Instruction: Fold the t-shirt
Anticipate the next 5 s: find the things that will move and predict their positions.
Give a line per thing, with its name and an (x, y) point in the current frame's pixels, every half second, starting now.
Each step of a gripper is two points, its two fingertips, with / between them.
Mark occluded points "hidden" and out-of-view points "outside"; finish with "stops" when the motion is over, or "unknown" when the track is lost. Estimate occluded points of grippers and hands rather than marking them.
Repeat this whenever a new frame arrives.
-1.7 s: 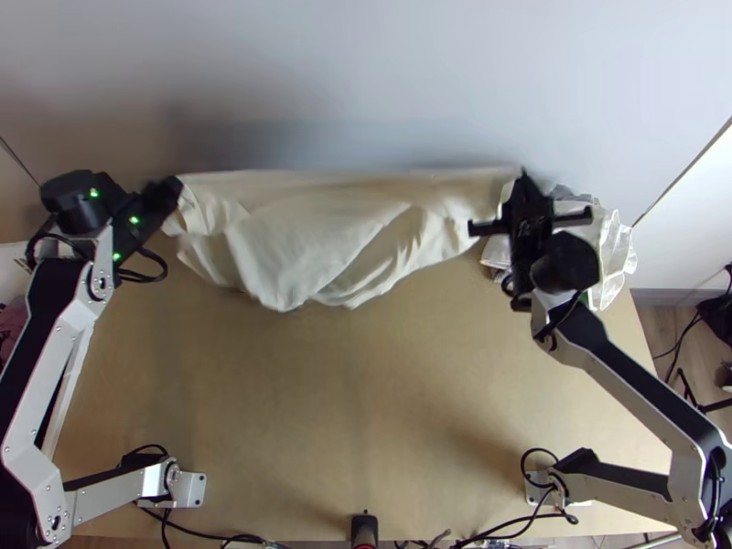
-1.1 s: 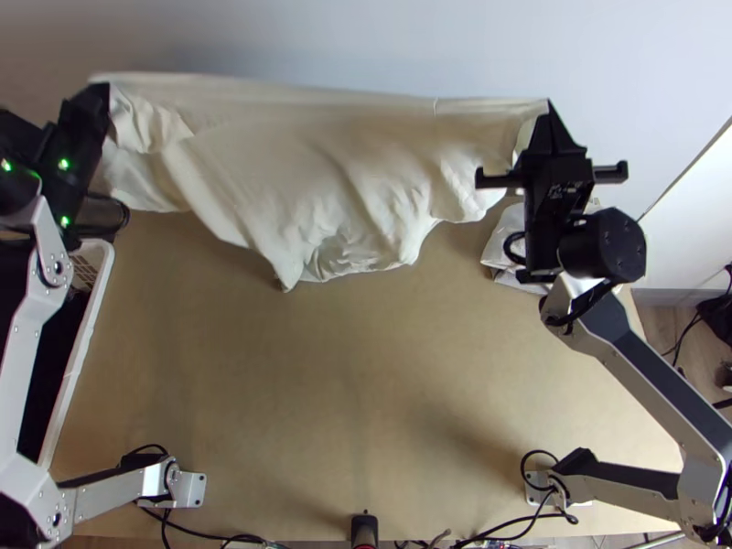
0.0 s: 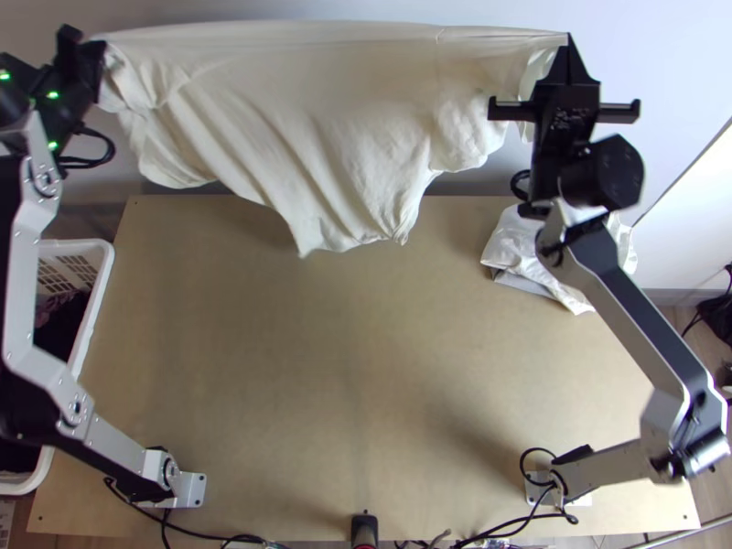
cream t-shirt: (324, 118) (335, 99) (347, 96) (357, 102) (360, 96) (359, 91) (358, 86) (360, 92) (375, 137) (361, 194) (340, 254)
robot's left gripper: (94, 48)/(94, 48) (99, 27)/(99, 27) (109, 40)/(109, 40) (123, 68)/(123, 68) (124, 55)/(124, 55) outside outside (113, 12)/(113, 12) (165, 118)/(165, 118) (194, 201)/(194, 201) (226, 301)/(226, 301)
robot's right gripper: (584, 24)/(584, 24) (603, 2)/(603, 2) outside (624, 15)/(624, 15) outside outside outside outside (609, 38)/(609, 38) (543, 117)/(543, 117) (474, 223)/(474, 223)

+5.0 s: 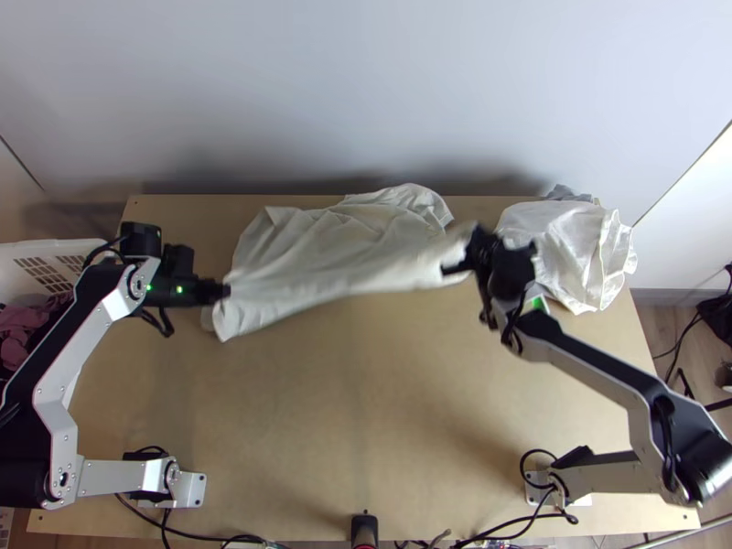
cream t-shirt: (340, 254) (341, 270) (343, 285) (340, 300) (338, 321) (338, 335) (337, 340) stops
robot's left gripper: (226, 301)/(226, 301) (221, 342)/(221, 342) (195, 343)/(195, 343) (216, 371)/(216, 371) (213, 364)/(213, 364) (203, 349)/(206, 346) (177, 337)/(198, 315) (204, 313)/(228, 292) (243, 288)/(270, 272) (247, 282)/(276, 267) (266, 277)/(269, 275)
robot's right gripper: (474, 223)/(474, 223) (444, 288)/(444, 288) (446, 310)/(446, 310) (424, 383)/(424, 383) (420, 462)/(420, 462) (407, 480)/(407, 479) (395, 443)/(407, 416) (405, 333)/(428, 317) (416, 316)/(444, 303) (421, 307)/(450, 296) (425, 307)/(456, 296)

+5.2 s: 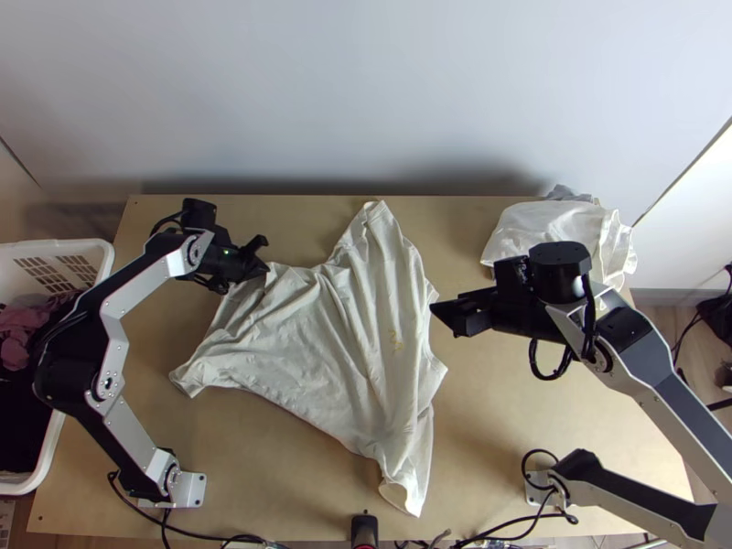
cream t-shirt: (339, 343) (337, 342) (332, 340) (324, 340) stops
robot's left gripper: (266, 272)/(266, 272) (240, 257)/(240, 257) (214, 236)/(214, 236) (197, 235)/(197, 235) (197, 251)/(198, 250) (197, 255)/(198, 253) (197, 254)/(198, 252) (195, 255)/(196, 253) (194, 257)/(195, 256) (195, 258)/(196, 256) (201, 258)/(201, 257)
robot's right gripper: (427, 305)/(458, 294) (429, 301)/(461, 291) (431, 306)/(463, 297) (433, 313)/(466, 303) (428, 267)/(461, 264) (410, 234)/(441, 234) (379, 236)/(409, 233) (378, 230)/(408, 227) (378, 225)/(407, 222) (377, 222)/(404, 218) (378, 226)/(399, 222)

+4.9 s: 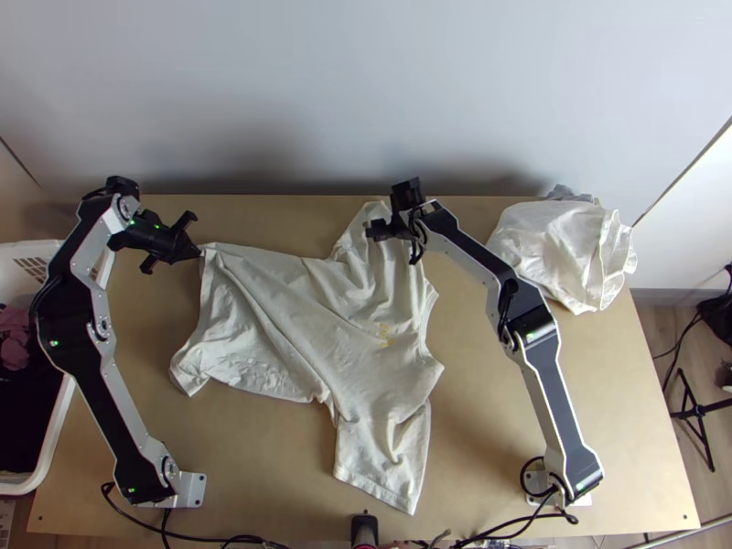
cream t-shirt: (324, 342) (324, 342) (324, 343) (324, 344) (324, 347) (325, 355) (326, 363) stops
robot's left gripper: (200, 257)/(201, 257) (200, 260)/(201, 259) (198, 258)/(199, 258) (199, 261)/(199, 261) (198, 274)/(198, 274) (196, 296)/(196, 296) (192, 319)/(193, 319) (186, 338)/(201, 326) (170, 345)/(189, 329) (168, 370)/(187, 356) (175, 387)/(196, 378)
robot's right gripper: (376, 226)/(400, 221) (388, 221)/(389, 221) (382, 220)/(382, 220) (390, 224)/(390, 224) (393, 247)/(393, 247) (401, 289)/(401, 289) (411, 337)/(411, 337) (413, 365)/(419, 361) (422, 369)/(442, 357) (436, 391)/(455, 379) (432, 422)/(450, 408)

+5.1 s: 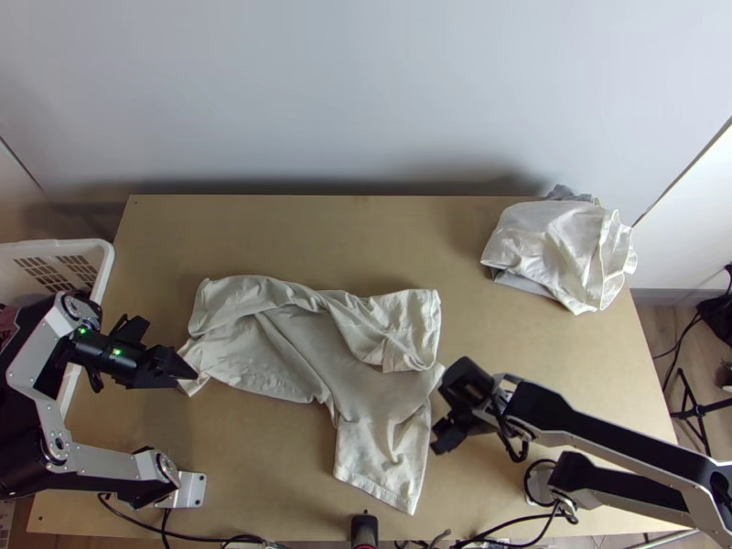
robot's left gripper: (176, 387)/(198, 378) (180, 386)/(202, 376) (187, 382)/(210, 372) (190, 385)/(213, 376) (186, 386)/(210, 377) (182, 384)/(207, 376) (184, 388)/(208, 381) (177, 387)/(203, 381) (180, 391)/(209, 385) (201, 381)/(203, 381) (200, 381)/(200, 381)
robot's right gripper: (430, 431)/(447, 415) (418, 466)/(432, 446) (407, 470)/(421, 452) (407, 470)/(421, 452) (414, 471)/(427, 452) (422, 466)/(435, 448) (425, 462)/(439, 445) (425, 462)/(439, 444) (424, 461)/(438, 444) (425, 443)/(426, 442) (424, 438)/(424, 438)

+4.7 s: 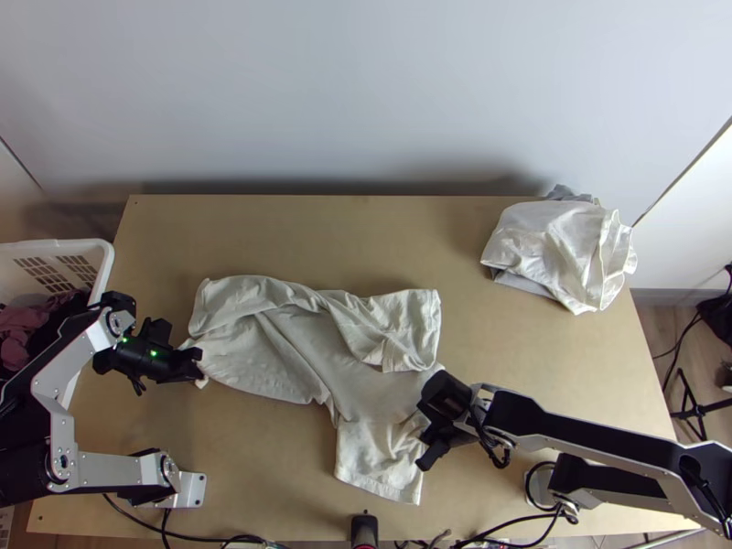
cream t-shirt: (328, 365) (325, 351) (322, 338) (318, 325) (319, 320) (321, 319) (317, 320) (308, 321) stops
robot's left gripper: (201, 380)/(202, 380) (197, 375)/(197, 375) (191, 354)/(191, 354) (173, 328)/(173, 327) (189, 315)/(189, 315) (211, 315)/(212, 314) (178, 329)/(185, 323) (148, 356)/(175, 329) (133, 364)/(158, 336) (139, 360)/(163, 334) (154, 341)/(175, 315)
robot's right gripper: (425, 442)/(425, 442) (417, 419)/(417, 419) (414, 347)/(415, 347) (443, 302)/(443, 302) (453, 294)/(453, 294) (452, 307)/(452, 307) (439, 317)/(473, 314) (437, 321)/(473, 317) stops

